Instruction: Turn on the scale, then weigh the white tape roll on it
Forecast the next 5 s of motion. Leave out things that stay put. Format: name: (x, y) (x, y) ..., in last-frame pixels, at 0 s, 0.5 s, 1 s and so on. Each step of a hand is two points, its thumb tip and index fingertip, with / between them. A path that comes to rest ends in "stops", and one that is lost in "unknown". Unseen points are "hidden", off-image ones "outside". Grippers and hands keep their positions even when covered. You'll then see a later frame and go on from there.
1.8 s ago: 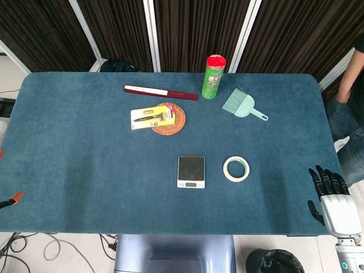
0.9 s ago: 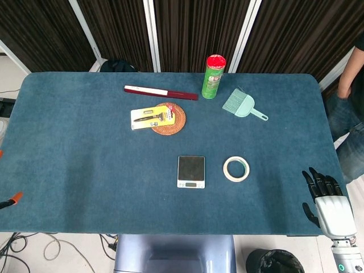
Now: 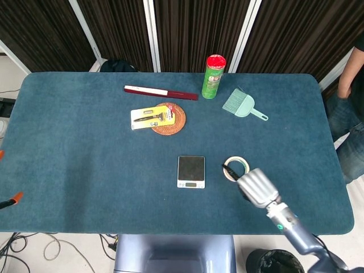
five-fingered robot hand: (239, 186)/(222, 165) (216, 192)/(198, 176) (203, 194)/(186, 181) (198, 194)/(183, 182) (195, 195)/(179, 183) (195, 195)/(180, 184) (195, 195)/(179, 184) (195, 195)/(179, 184) (195, 195)/(179, 184) (195, 196)/(179, 184) (194, 185)/(179, 170)

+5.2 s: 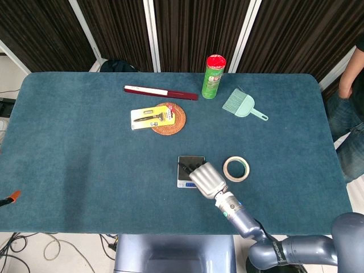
white tape roll: (236, 169) (236, 169) (236, 169) (236, 169) (236, 169) (233, 168) (219, 164) (198, 165) (191, 168) stops
five-fingered robot hand: (194, 180)/(179, 163) (220, 177)/(206, 150) (234, 183)/(222, 156) (237, 183)/(225, 158) (238, 183)/(227, 157) (236, 181)/(225, 156) (223, 177)/(210, 152) (203, 178)/(189, 154) (196, 181)/(179, 157) (198, 181)/(183, 159) (200, 183)/(183, 157)

